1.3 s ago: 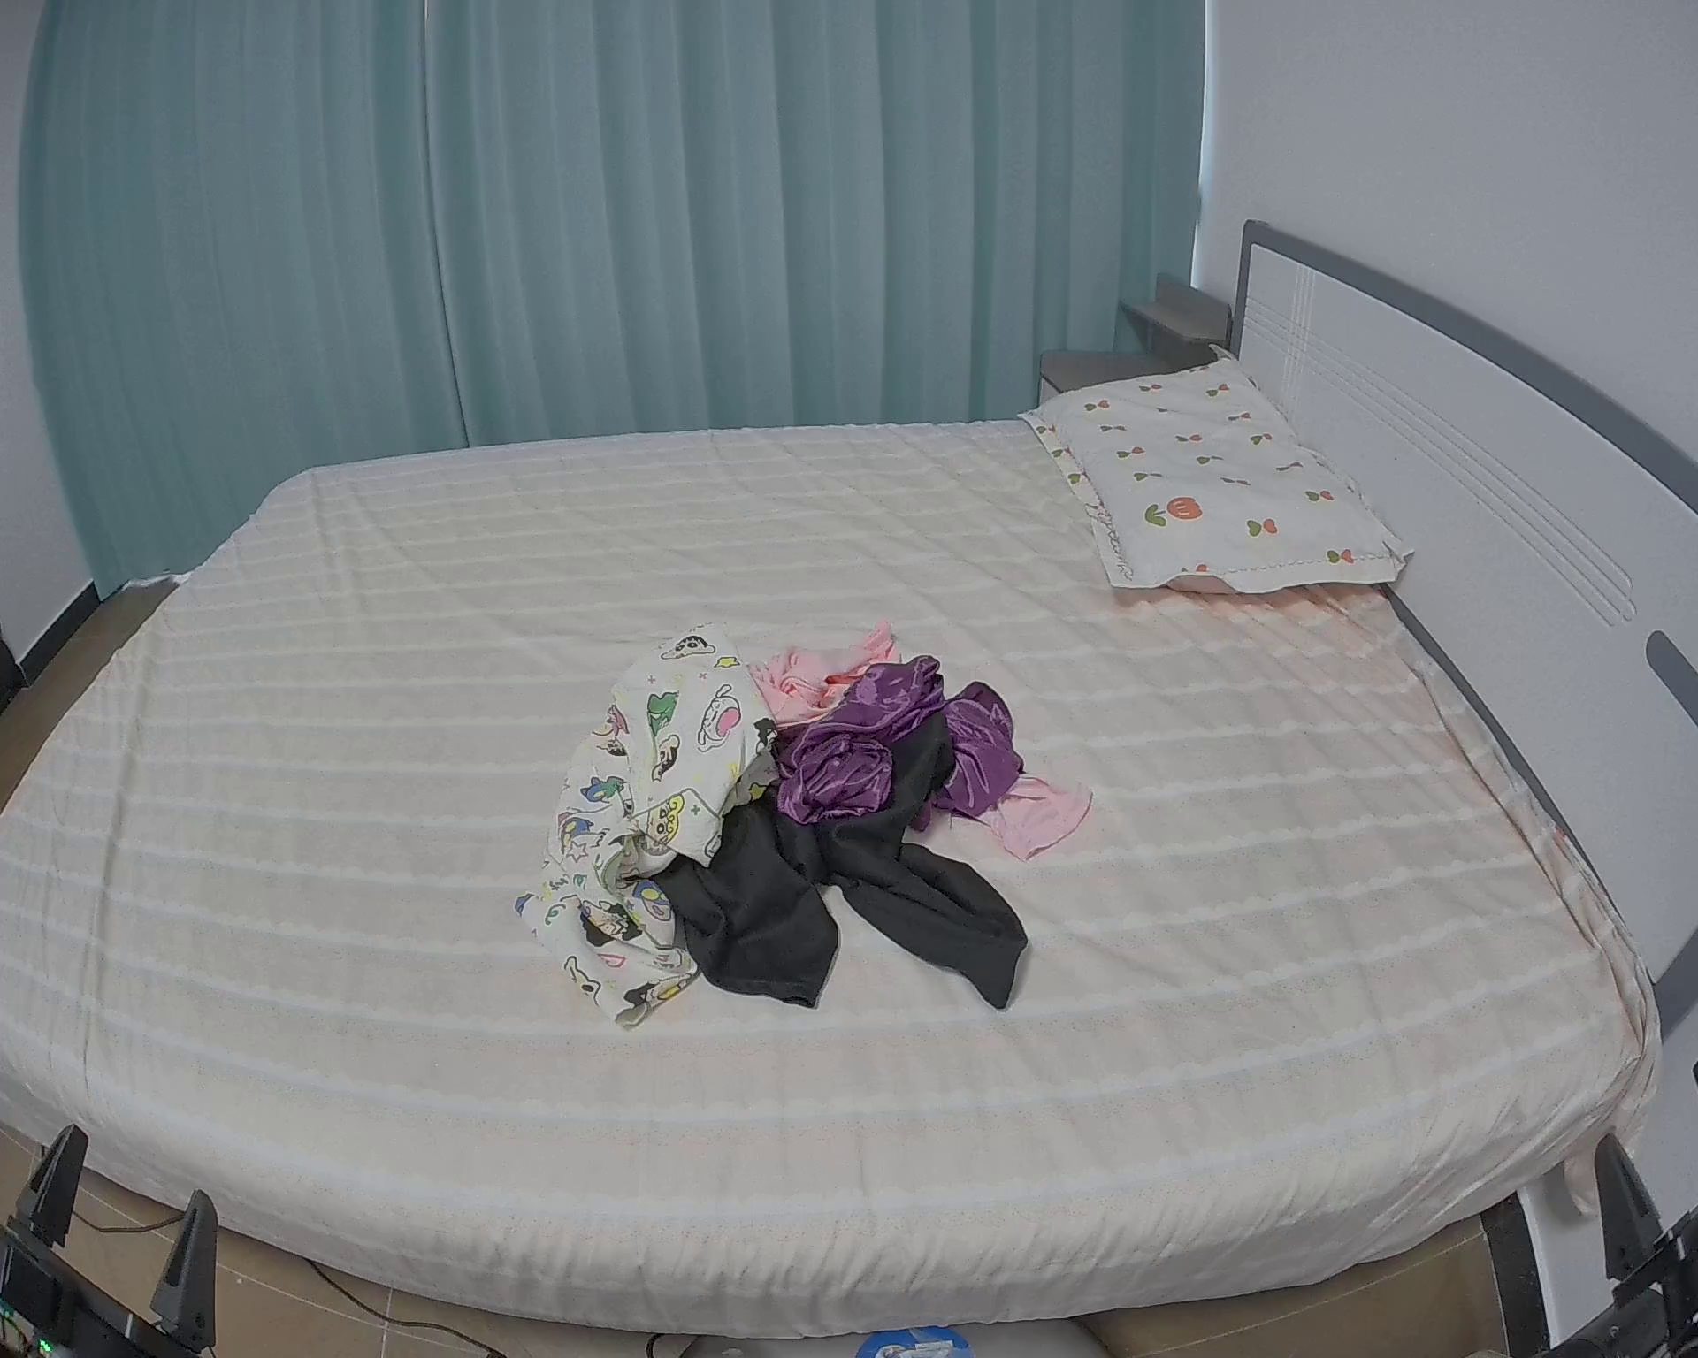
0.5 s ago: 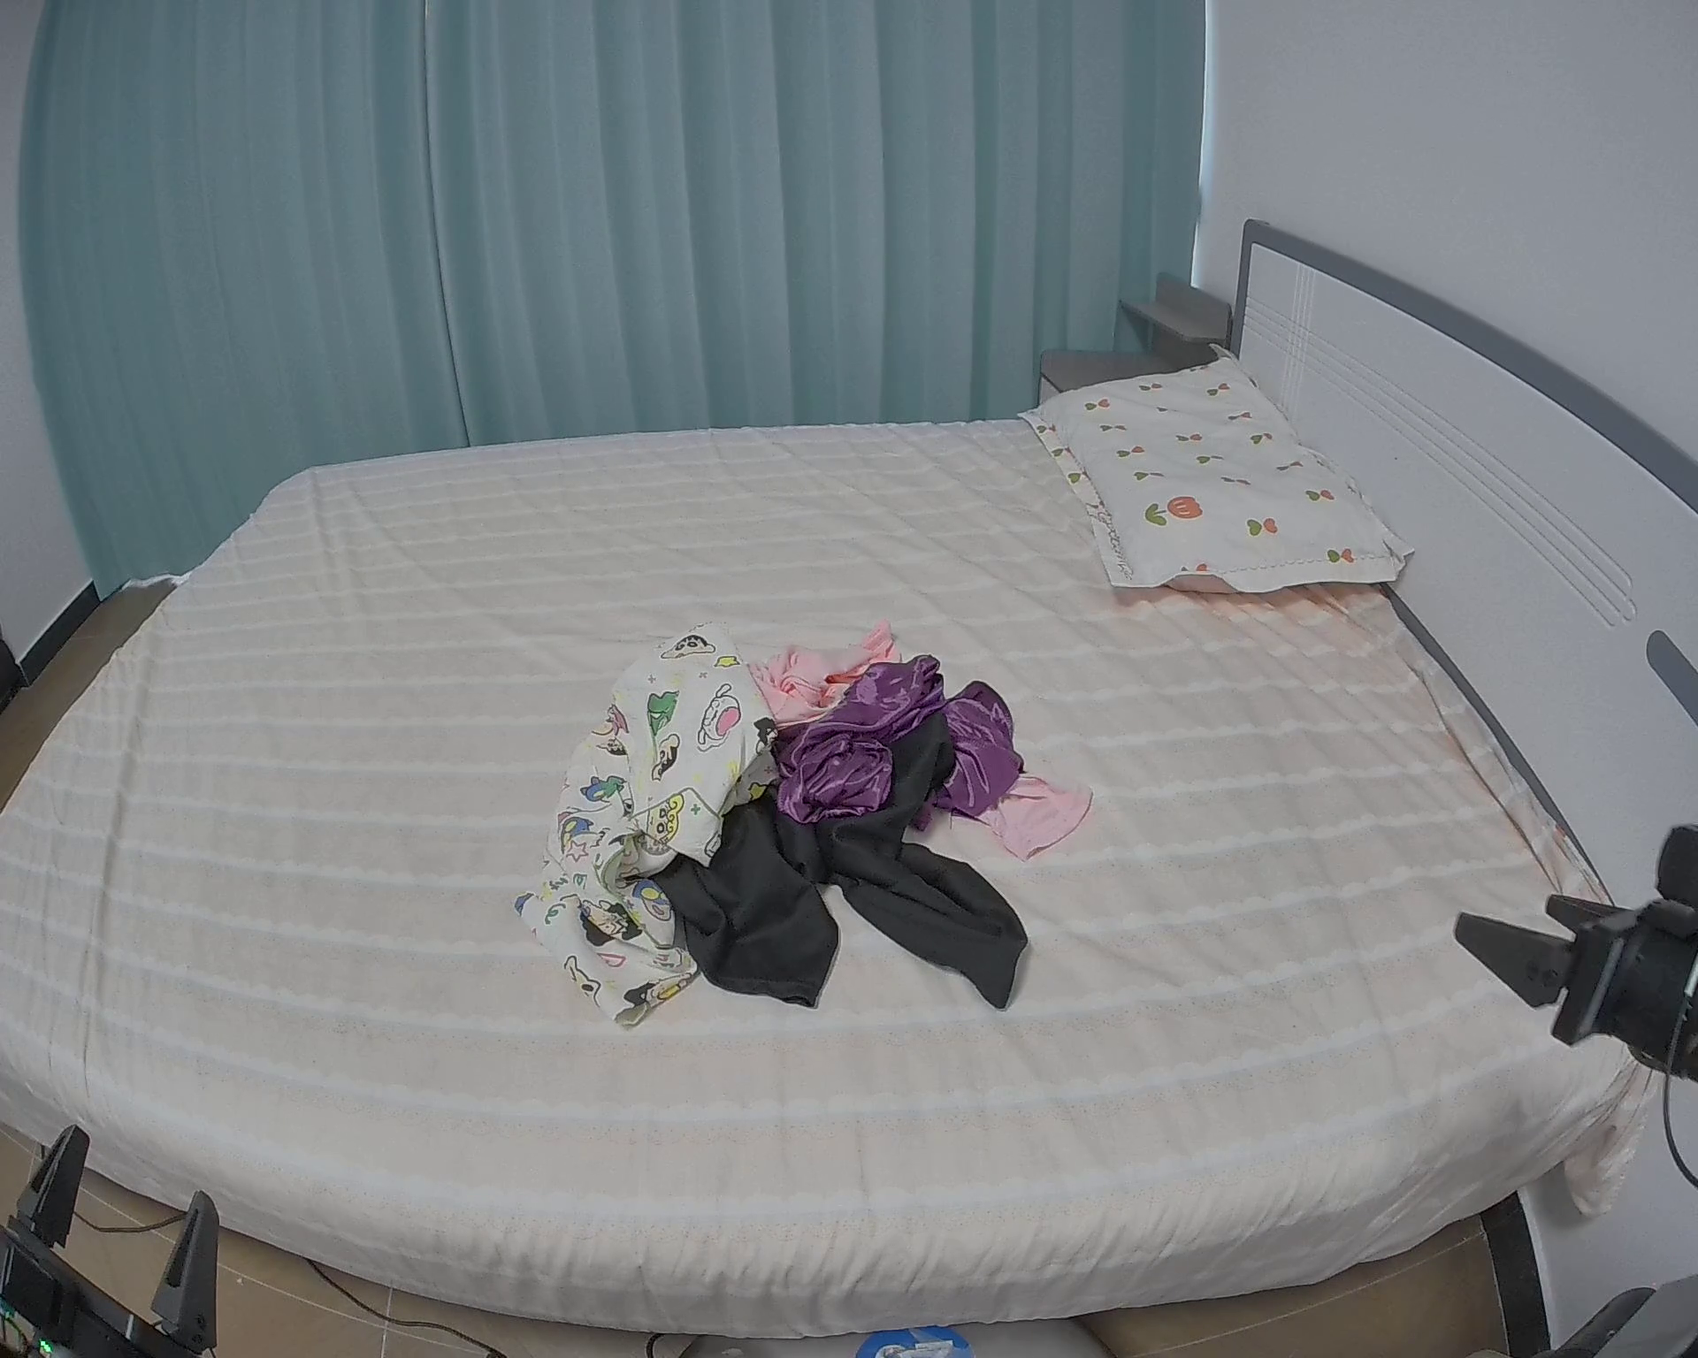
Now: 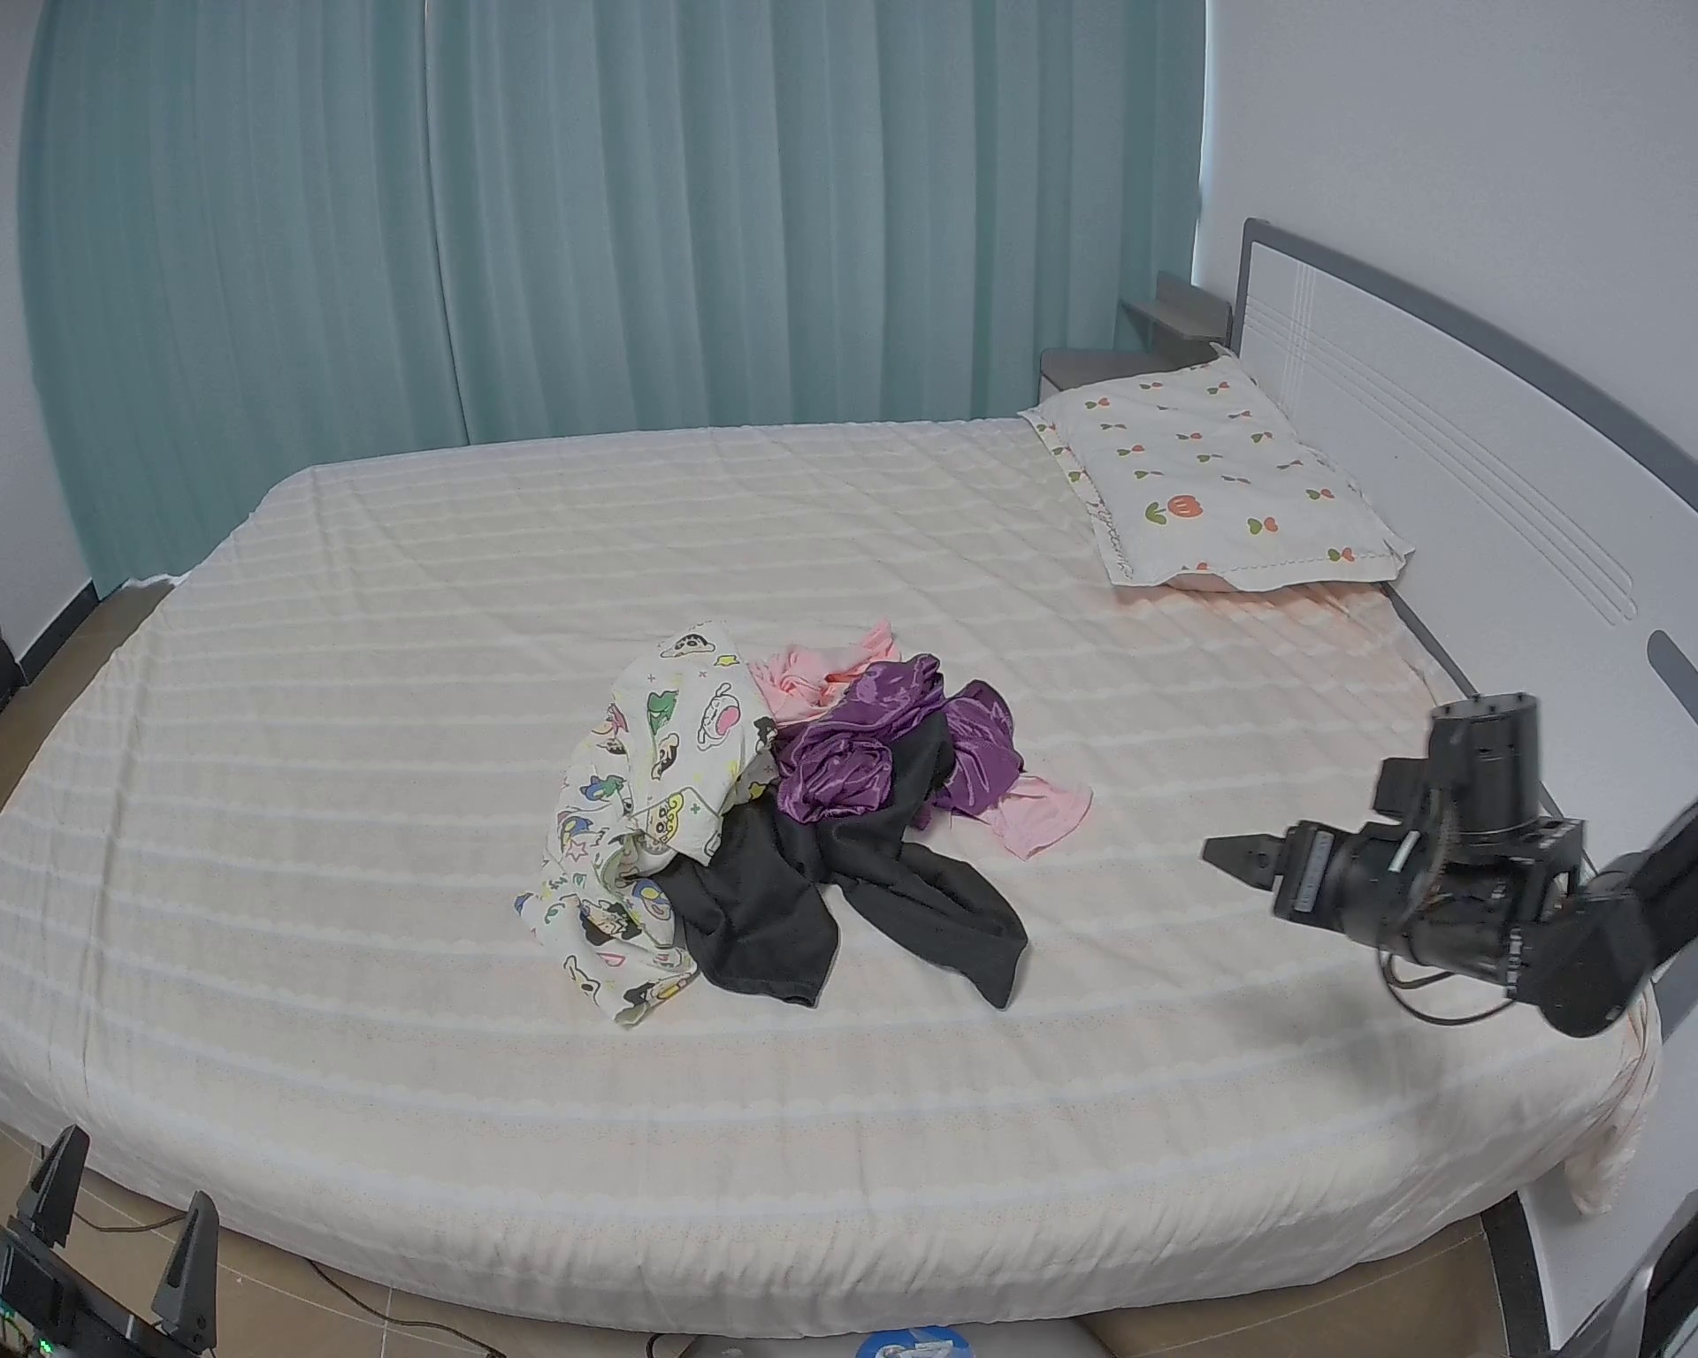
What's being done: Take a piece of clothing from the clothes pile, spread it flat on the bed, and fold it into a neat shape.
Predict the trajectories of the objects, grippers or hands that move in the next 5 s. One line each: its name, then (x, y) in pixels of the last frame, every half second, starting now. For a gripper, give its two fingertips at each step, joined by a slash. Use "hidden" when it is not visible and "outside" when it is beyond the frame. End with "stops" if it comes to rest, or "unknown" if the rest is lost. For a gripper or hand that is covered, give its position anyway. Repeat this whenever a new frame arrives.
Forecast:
black T-shirt: (823, 870) (823, 870) (823, 870) (823, 870) (845, 880) (867, 889) (889, 899) stops
robot's left gripper: (82, 1131)/(203, 1197) (82, 1132)/(203, 1197) (82, 1132)/(203, 1197) (82, 1131)/(204, 1197) (77, 1125)/(198, 1192) (83, 1014)/(193, 1067) (284, 953)/(408, 958) (560, 977)/(691, 955) (746, 995)/(861, 963) (752, 978)/(866, 947) (792, 969)/(803, 967)
robot's right gripper: (1180, 846)/(1286, 878) (969, 900)/(1070, 934) (931, 917)/(1000, 944) (1008, 931)/(1013, 934) (1108, 934)/(1112, 938) (1117, 949)/(1121, 953) stops

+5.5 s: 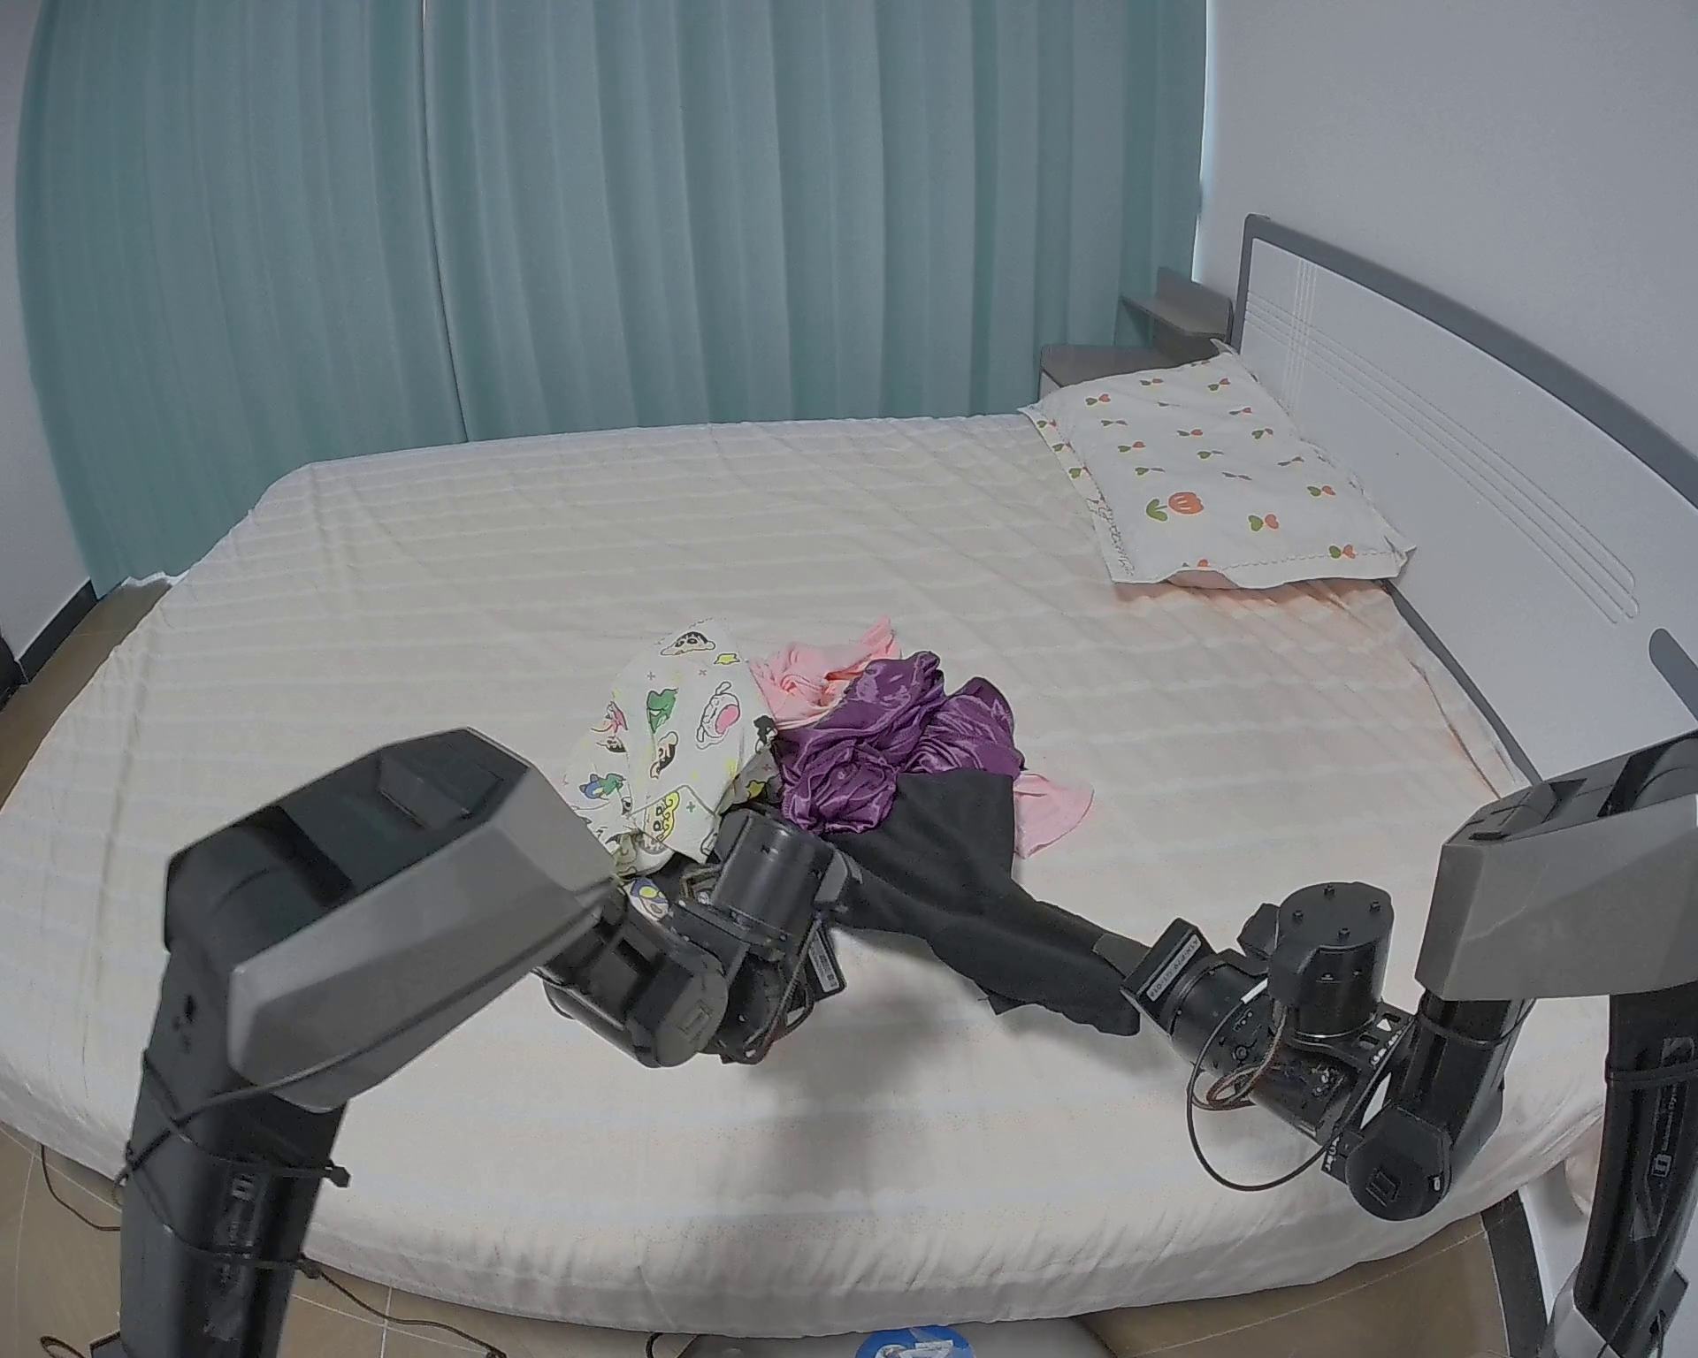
black T-shirt: (886, 894) (892, 854) (895, 826) (889, 846) (882, 866) (870, 836) (843, 819) (842, 821) (844, 839) (827, 837) (844, 857)
robot's left gripper: (774, 961)/(780, 958) (678, 651)/(684, 645) (590, 688)/(596, 681) (607, 771)/(611, 764) (586, 750)/(589, 743) (529, 684)/(532, 676) (471, 625)/(473, 617) (445, 595)/(447, 586) (460, 595)/(462, 586) (419, 568)/(421, 558) (427, 597)/(430, 587)
robot's right gripper: (1108, 926)/(1111, 931) (1168, 572)/(1171, 577) (1188, 586)/(1191, 591) (1166, 697)/(1168, 702) (1153, 681)/(1155, 686) (1138, 600)/(1141, 604) (1093, 533)/(1097, 537) (1050, 511)/(1054, 516) (966, 519)/(971, 523) (986, 476)/(991, 481) (1042, 541)/(1046, 546)

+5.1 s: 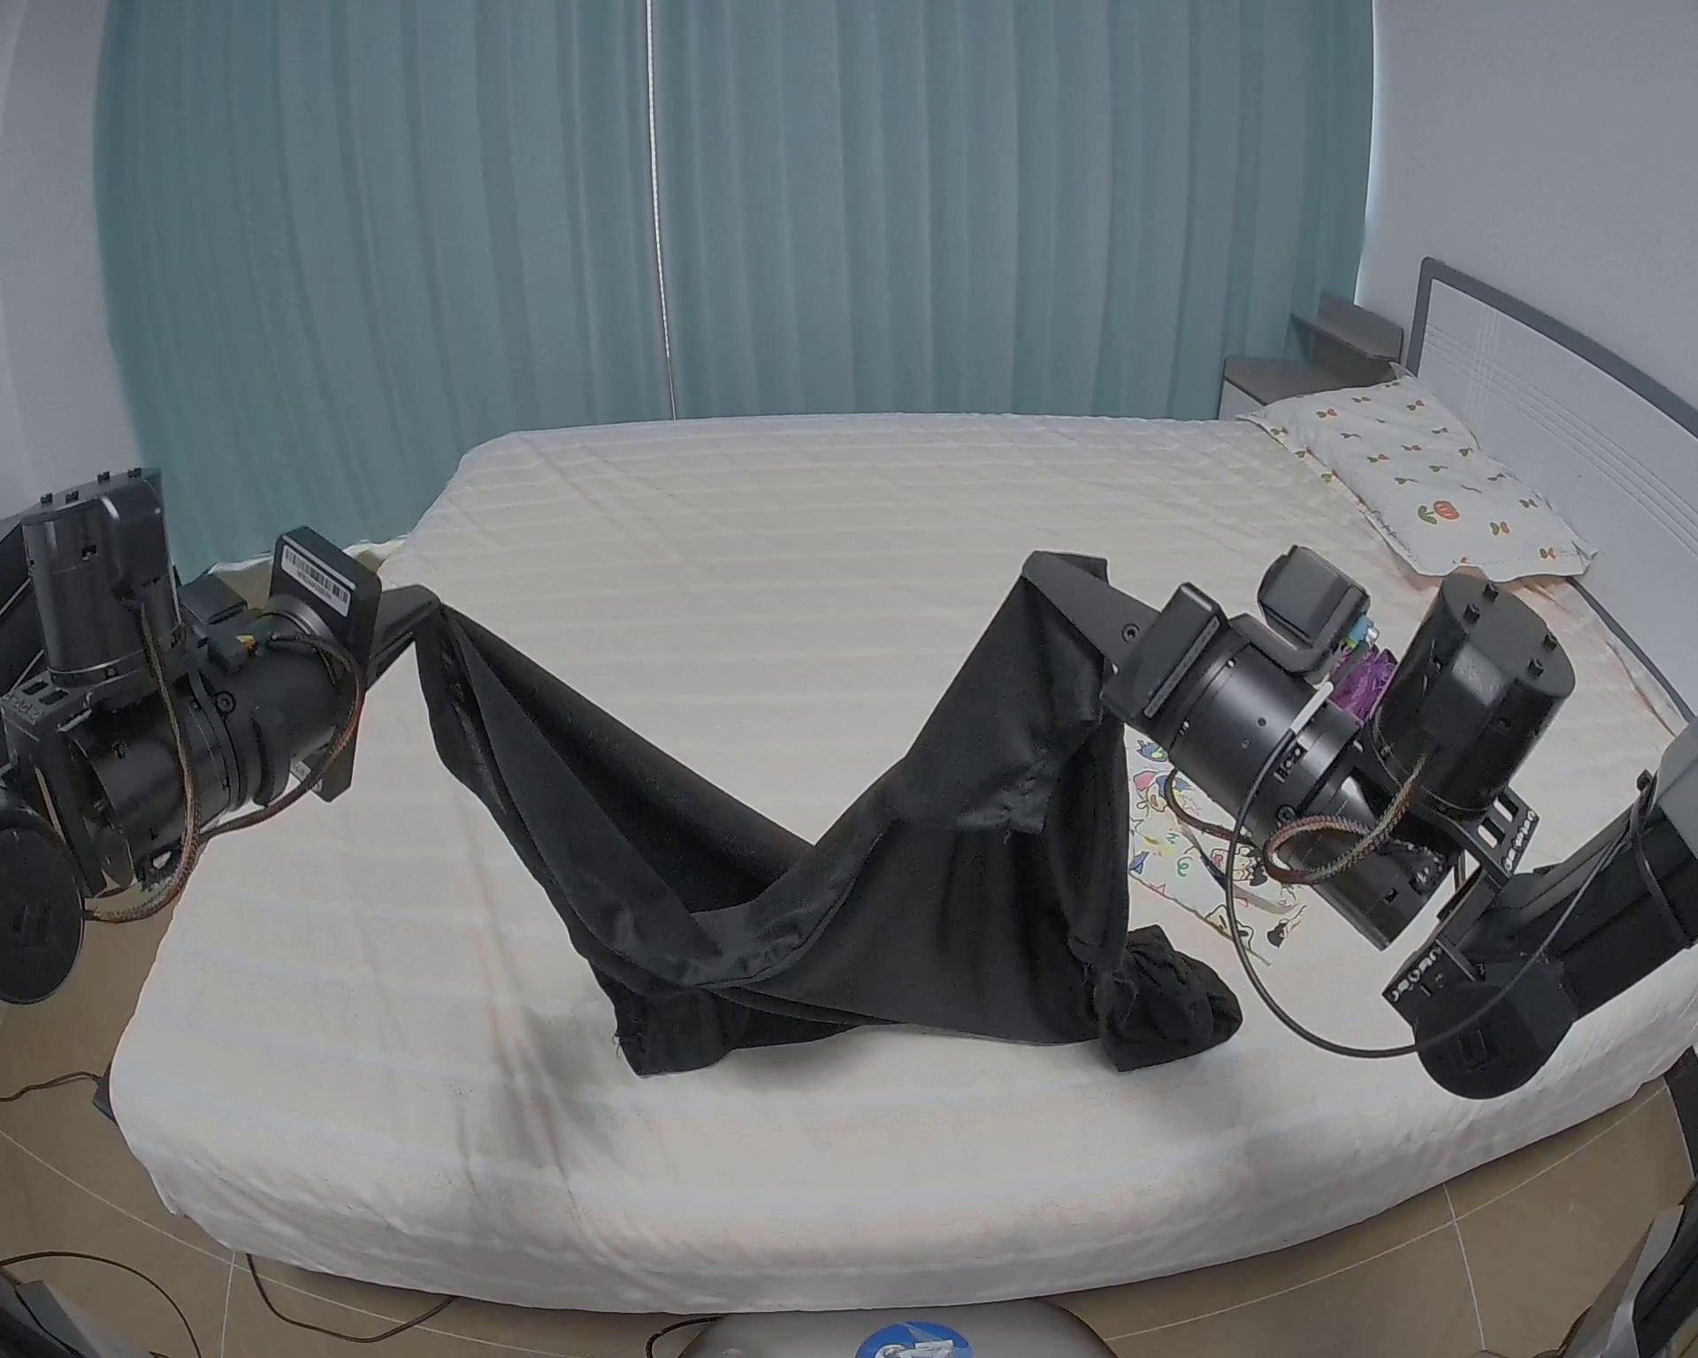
black T-shirt: (849, 862) (894, 862) (956, 818) (900, 857) (867, 887) (851, 969) (836, 1027) stops
robot's left gripper: (440, 629)/(443, 619) (448, 730)/(451, 721) (354, 578)/(356, 567) (412, 565)/(415, 555) (487, 583)/(490, 575) (553, 668)/(556, 661) (537, 768)/(577, 662) (520, 837)/(561, 731) (523, 890)/(566, 780) (517, 950)/(559, 835) (508, 986)/(552, 869)
robot's right gripper: (1054, 571)/(1058, 575) (1187, 554)/(1190, 559) (1363, 182)/(1362, 192) (1209, 252)/(1212, 259) (1130, 370)/(1133, 375) (1086, 516)/(1091, 520) (1020, 666)/(1103, 721) (1079, 664)/(1150, 731) (1096, 702)/(1170, 765) (1121, 801)/(1204, 853) (1080, 917)/(1168, 954)

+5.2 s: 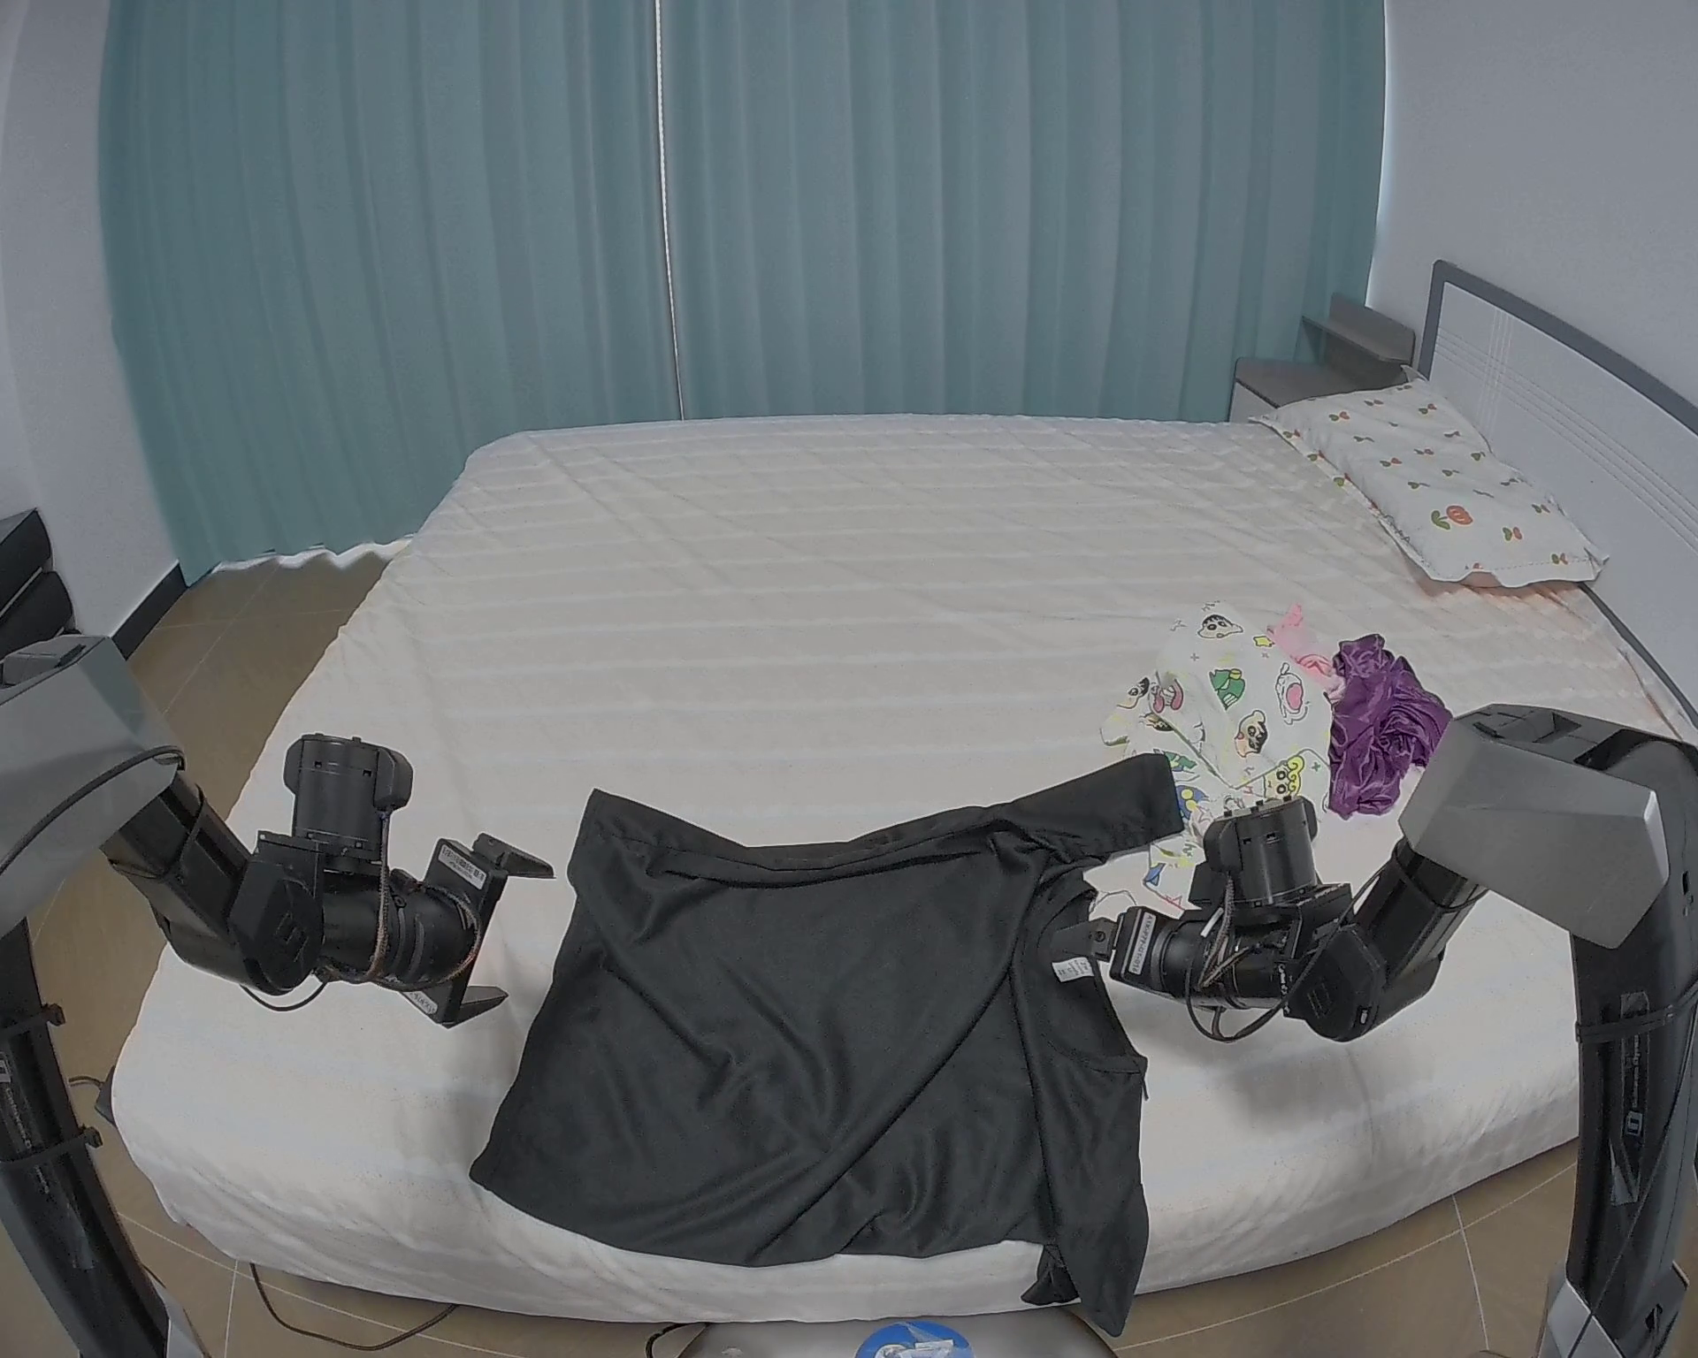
black T-shirt: (838, 1034) (838, 1034) (841, 1034) (864, 1030) (891, 1018) (906, 1009) (905, 997) (906, 970) (908, 954) (910, 939) (907, 939)
robot's left gripper: (505, 989)/(549, 872) (500, 987)/(544, 870) (498, 991)/(542, 874) (481, 1063)/(549, 965) (473, 1105)/(556, 1023) (468, 1119)/(557, 1044) (472, 1137)/(568, 1071) (481, 1119)/(575, 1051) (508, 1098)/(606, 1039) (539, 1076)/(545, 1072) (521, 1082)/(526, 1079)
robot's right gripper: (1058, 934)/(1147, 967) (1036, 954)/(1126, 979) (1109, 964)/(1113, 966) (1214, 901)/(1219, 902) (1260, 840)/(1265, 841) (1227, 820)/(1306, 850) (1245, 917)/(1323, 959) (1243, 985)/(1318, 1031) (1224, 990)/(1299, 1035) (1176, 1015)/(1260, 1046) (1208, 1045)/(1213, 1046)

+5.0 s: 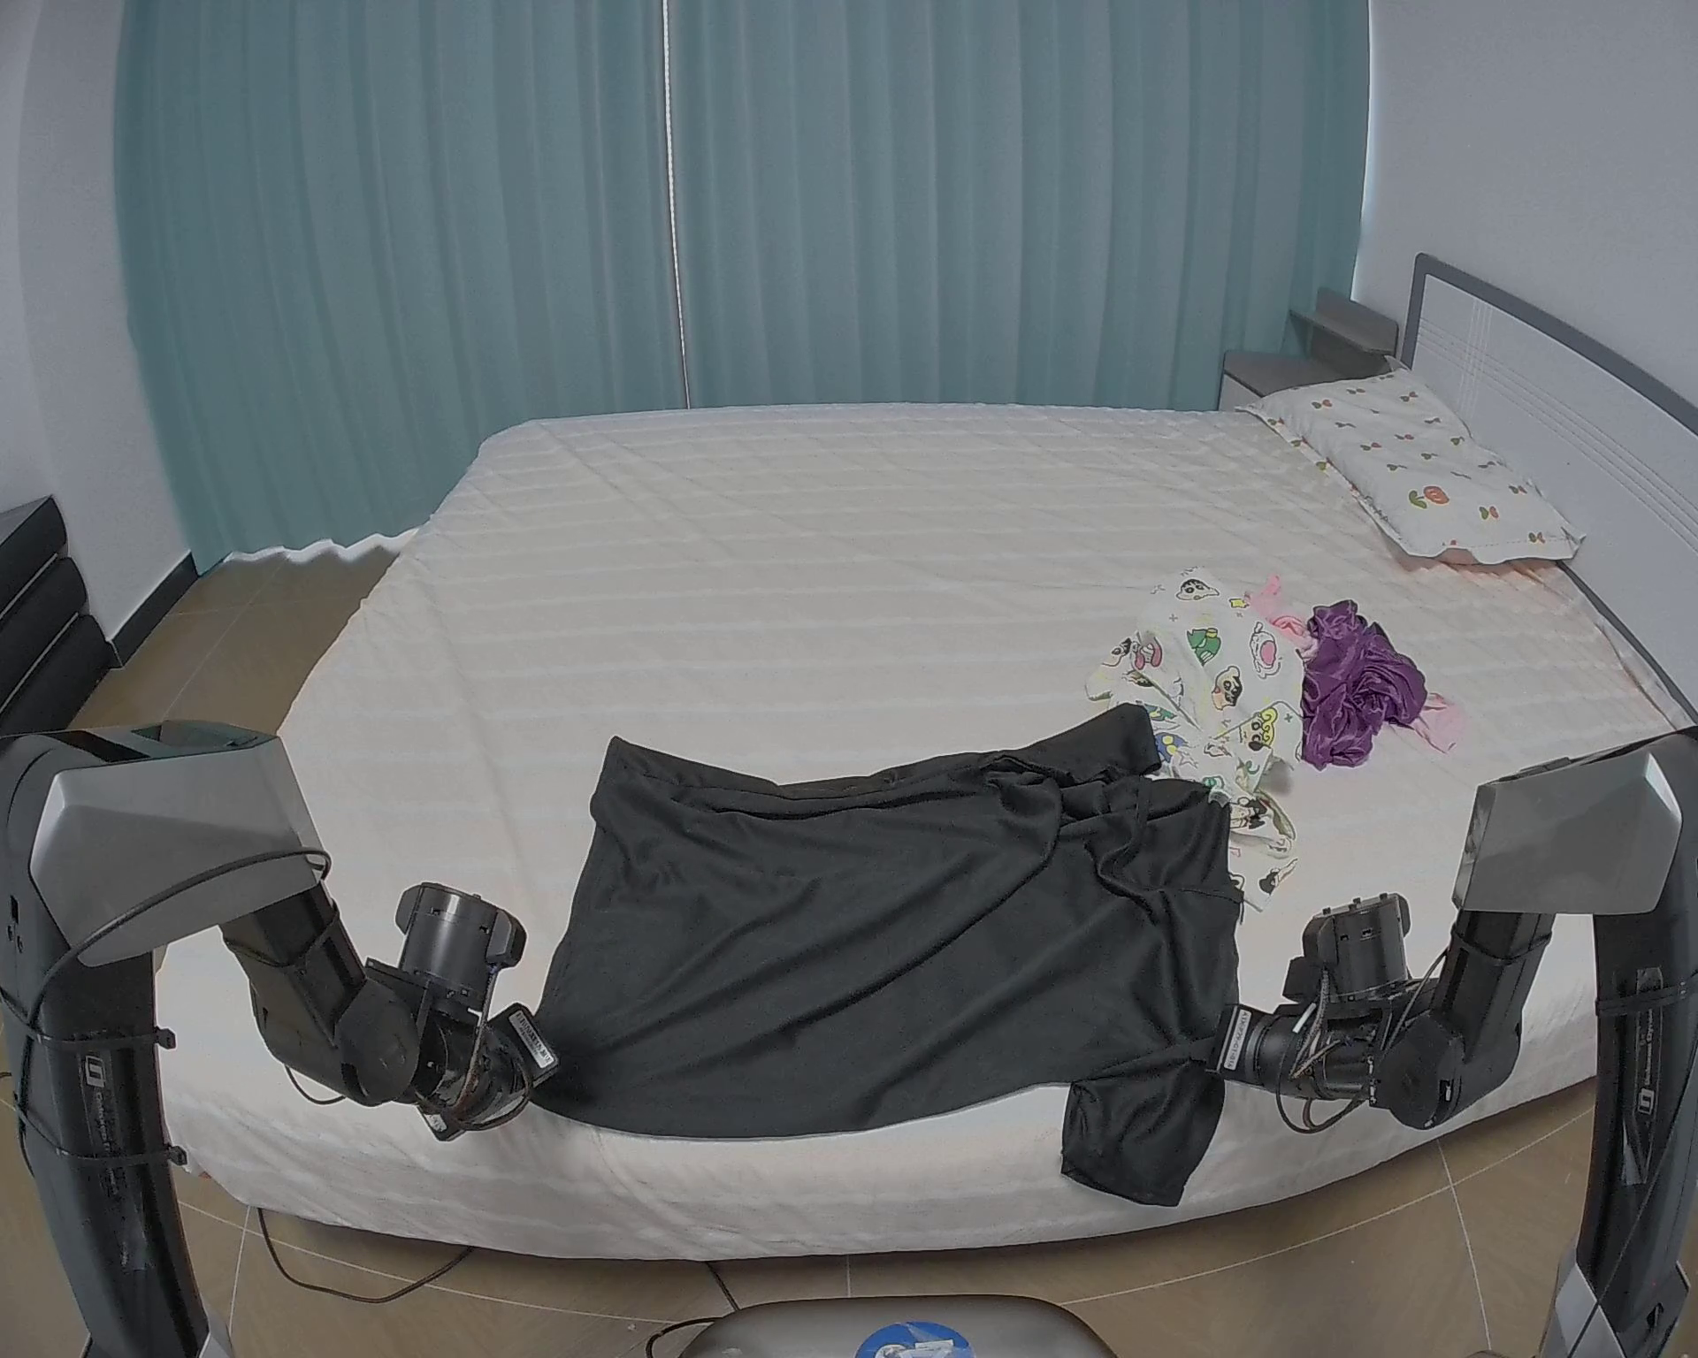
black T-shirt: (907, 939) (915, 947) (917, 959) (915, 967) (916, 988) (918, 1058) (918, 1077) (907, 1098) (910, 1094) stops
robot's left gripper: (521, 1082)/(526, 1079) (506, 1120)/(511, 1117) (503, 1166)/(530, 1156) (477, 1119)/(576, 1057) (469, 1052)/(555, 970) (478, 1053)/(560, 967) (491, 1045)/(563, 948) (493, 1049)/(564, 951) (494, 1050)/(565, 953) (493, 1053)/(564, 956) (494, 1026)/(563, 928)
robot's right gripper: (1208, 1045)/(1213, 1046) (1278, 1064)/(1282, 1065) (1276, 1056)/(1288, 1057) (1245, 946)/(1323, 987) (1248, 909)/(1326, 958) (1181, 797)/(1251, 871) (1097, 784)/(1169, 852) (1077, 826)/(1150, 890) (1099, 826)/(1103, 830) (1069, 741)/(1099, 765) (1076, 744)/(1150, 805)

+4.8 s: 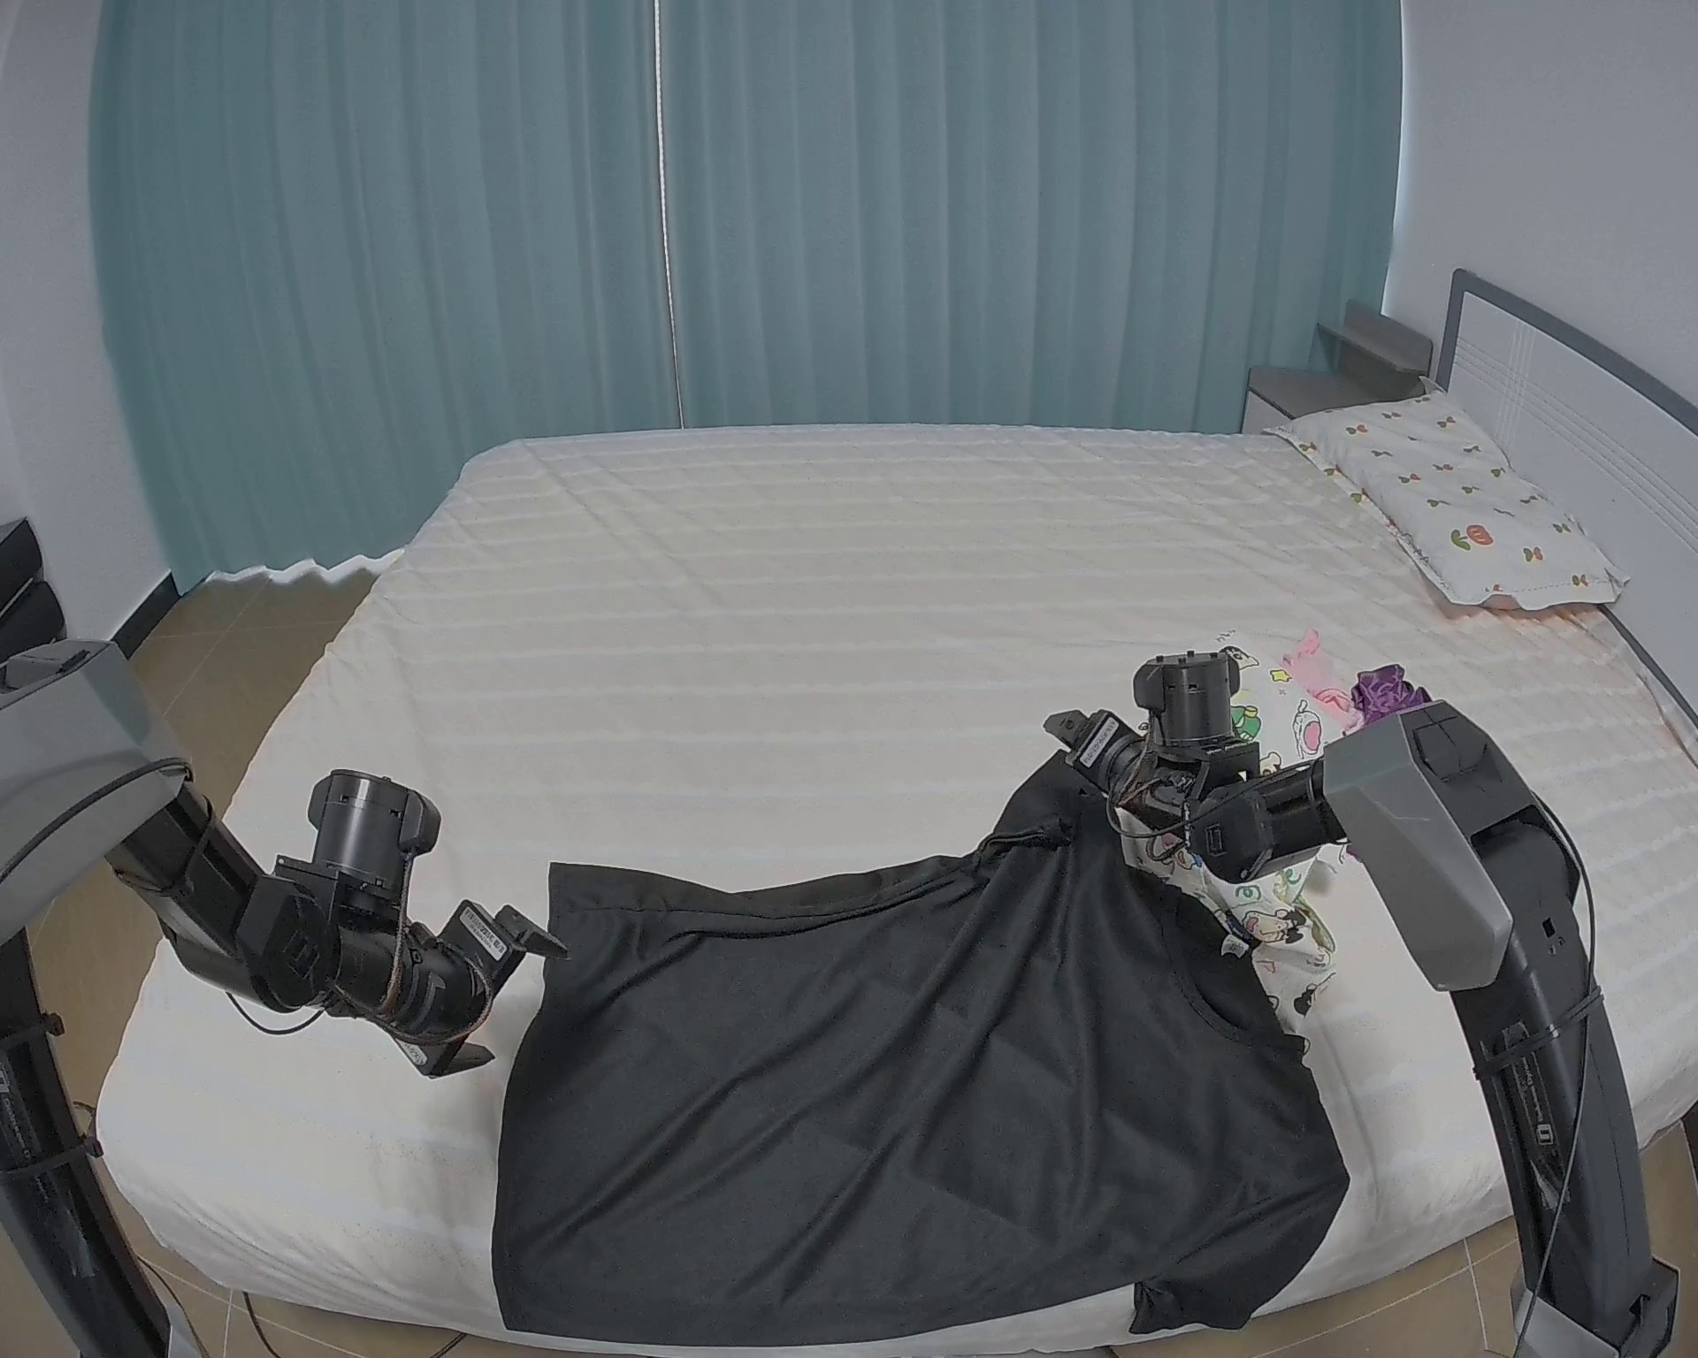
black T-shirt: (915, 1085) (915, 1085) (915, 1085) (915, 1085) (904, 1077) (873, 1058) (849, 1048) stops
robot's left gripper: (493, 1049)/(564, 951) (498, 929)/(566, 834) (526, 883)/(600, 810) (549, 901)/(598, 857) (542, 866)/(545, 862) (484, 803)/(488, 799) (466, 782)/(470, 778) (463, 799)/(466, 794) (463, 802)/(467, 798) (455, 818)/(481, 789) (440, 866)/(503, 789)
robot's right gripper: (1064, 714)/(1136, 776) (1097, 789)/(1173, 850) (1113, 803)/(1192, 864) (1104, 796)/(1184, 855) (1077, 810)/(1160, 857) (1083, 821)/(1164, 866) (1084, 832)/(1161, 881) (1123, 857)/(1128, 861) (1177, 831)/(1182, 834) (1162, 798)/(1172, 805) (1147, 760)/(1223, 814)

